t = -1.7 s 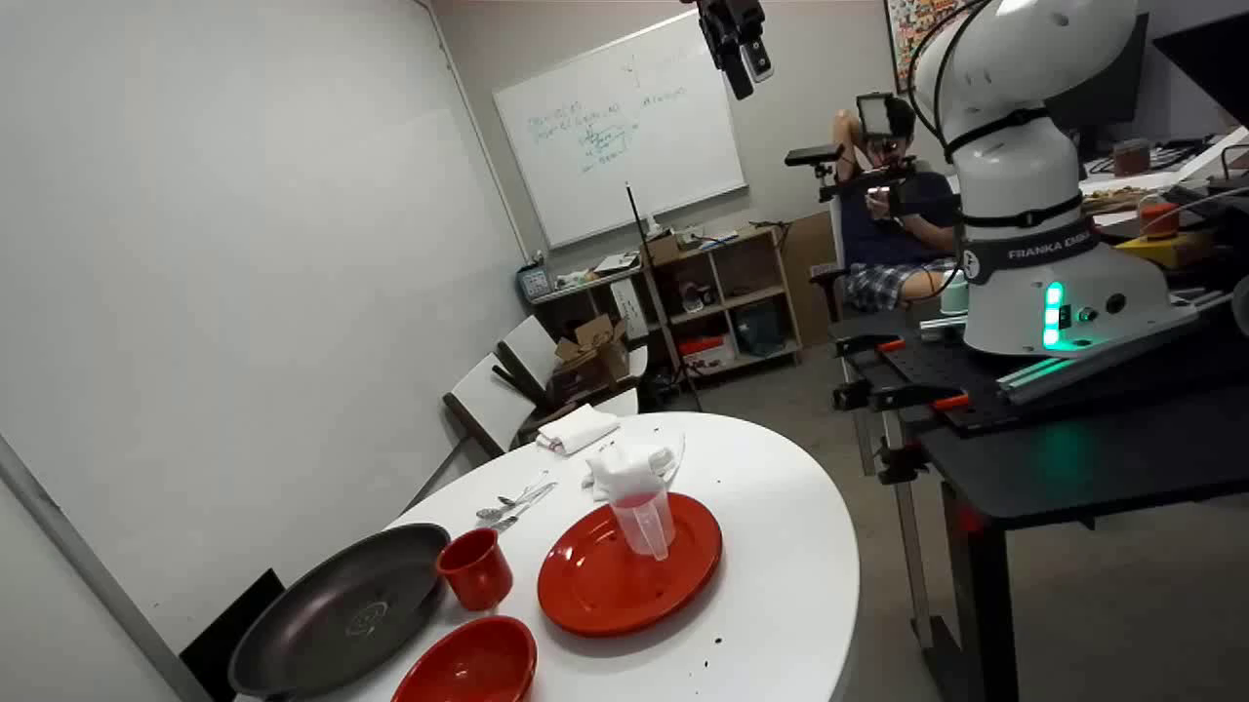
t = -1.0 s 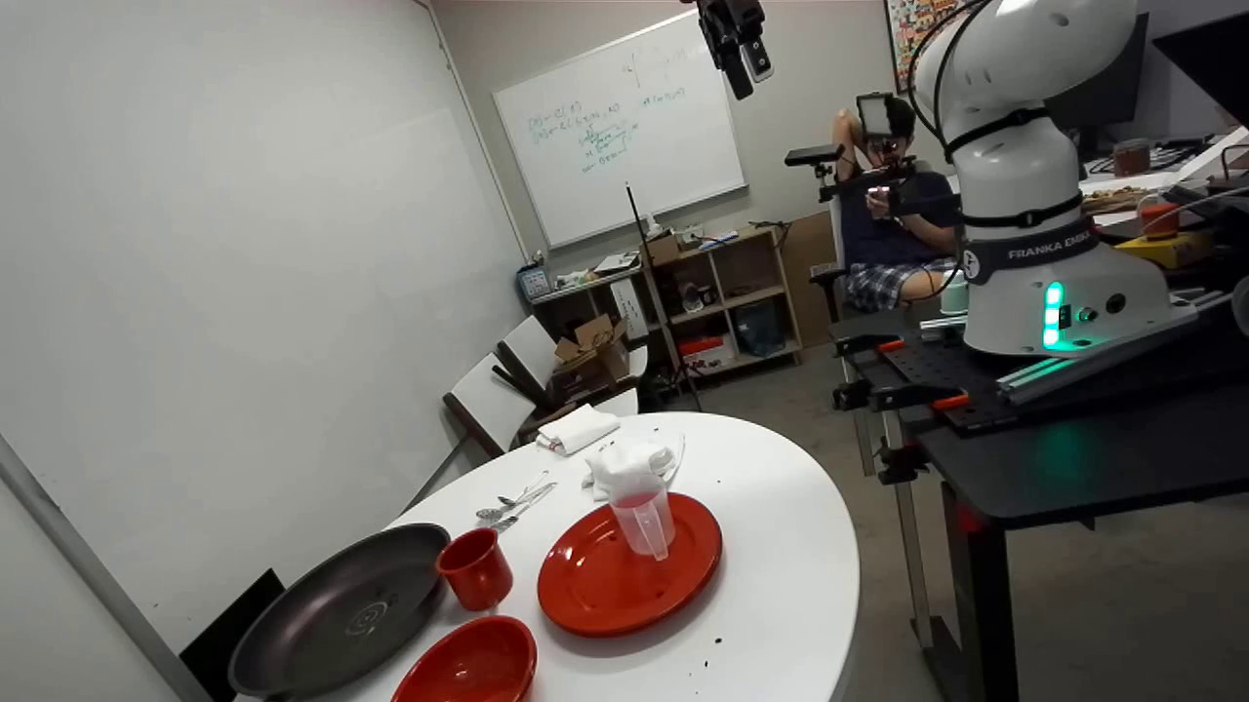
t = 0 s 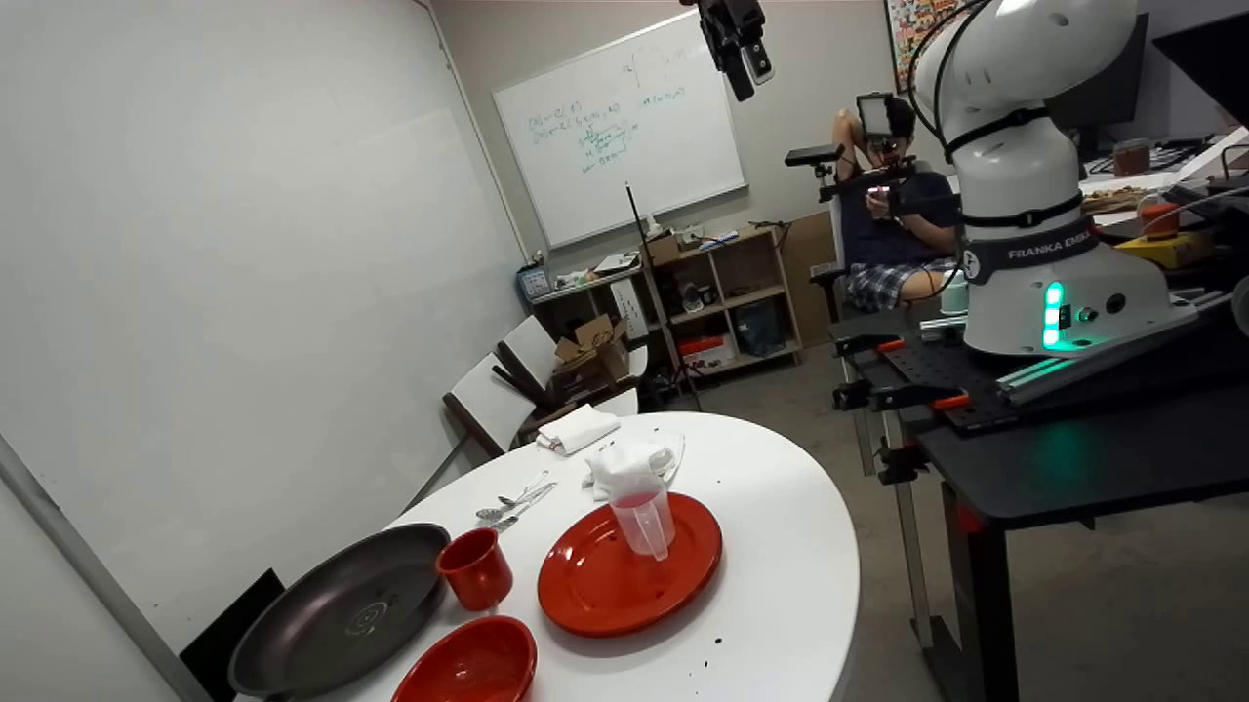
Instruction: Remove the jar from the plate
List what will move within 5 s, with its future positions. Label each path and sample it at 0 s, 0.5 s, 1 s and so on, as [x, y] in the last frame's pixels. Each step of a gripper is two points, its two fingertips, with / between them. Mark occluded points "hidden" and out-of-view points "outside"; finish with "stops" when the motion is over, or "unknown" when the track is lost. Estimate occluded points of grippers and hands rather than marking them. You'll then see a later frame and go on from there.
gripper: [744, 100]/[761, 86] [738, 139]/[753, 133] [720, 210]/[723, 220] [715, 284]/[700, 312] [680, 343]/[649, 380] [646, 376]/[609, 416] [649, 407]/[615, 449] [645, 438]/[610, 481] [642, 451]/[607, 494] stops

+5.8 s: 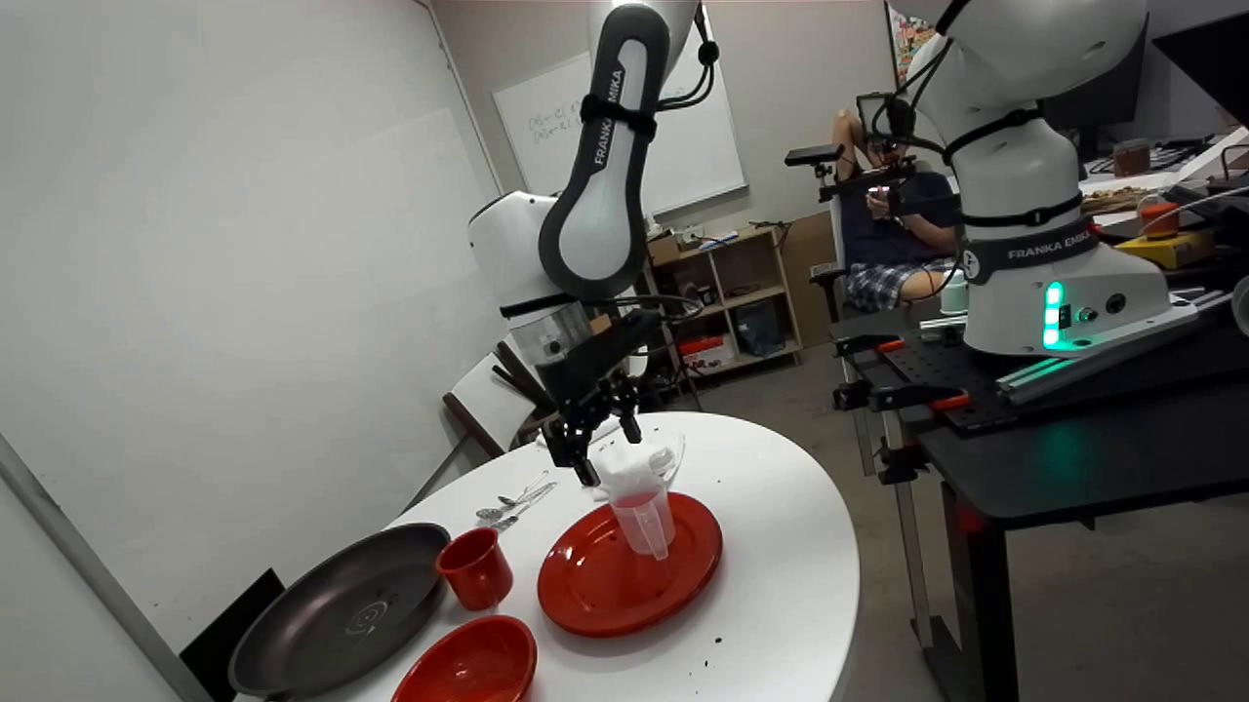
clear plastic jar: [644, 523] [644, 523] [644, 523] [644, 523] [644, 523] [644, 523] [638, 521] [634, 497] [642, 463] [671, 440] [693, 430]
gripper: [632, 445]/[593, 486] [637, 458]/[595, 495] [645, 482]/[600, 519] [648, 496]/[603, 534] [638, 506]/[597, 542] [625, 527]/[608, 542] [617, 528]/[616, 529] [615, 509]/[614, 510] [619, 475]/[618, 476] [650, 450]/[649, 451] [671, 441]/[670, 442]

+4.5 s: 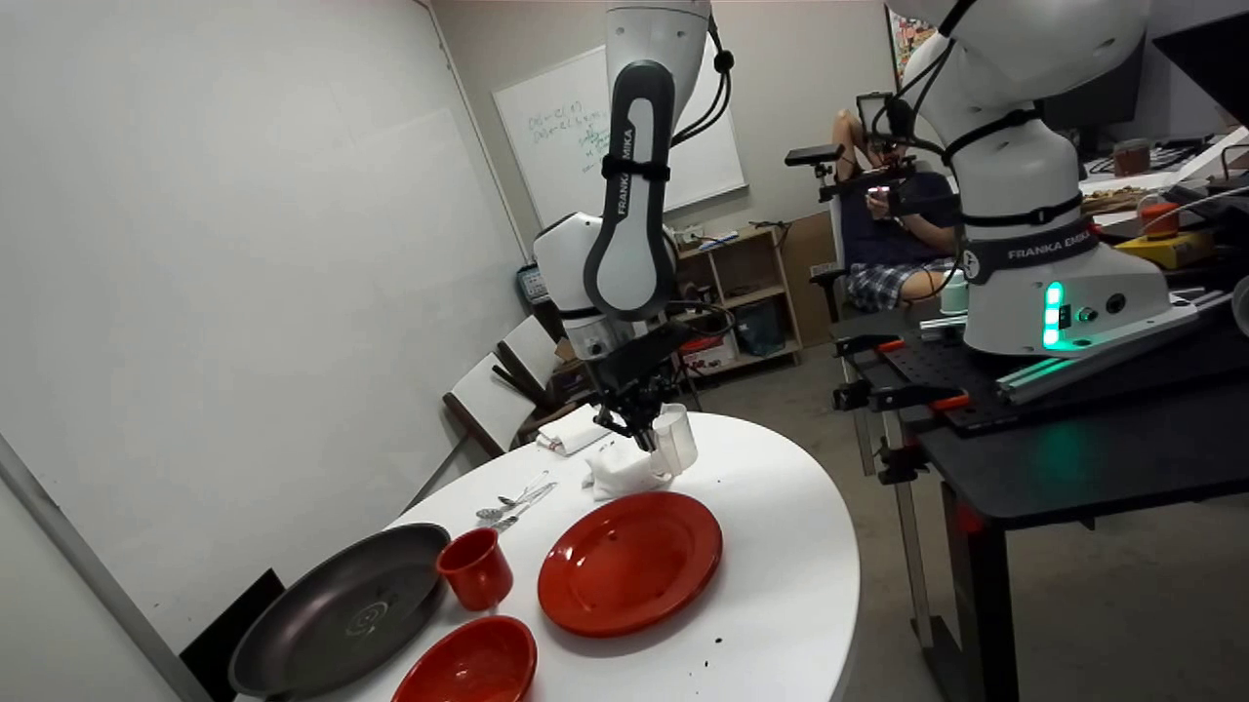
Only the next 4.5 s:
clear plastic jar: [669, 441] [692, 429] [706, 435] [723, 443] [728, 446] stops
gripper: [648, 451]/[647, 452] [671, 441]/[670, 442] [685, 443]/[683, 444] [698, 450]/[697, 450] [712, 457]/[710, 458] [716, 455]/[706, 461] [727, 446]/[693, 464] [722, 431]/[679, 456] [698, 397]/[662, 424] [703, 373]/[687, 401]

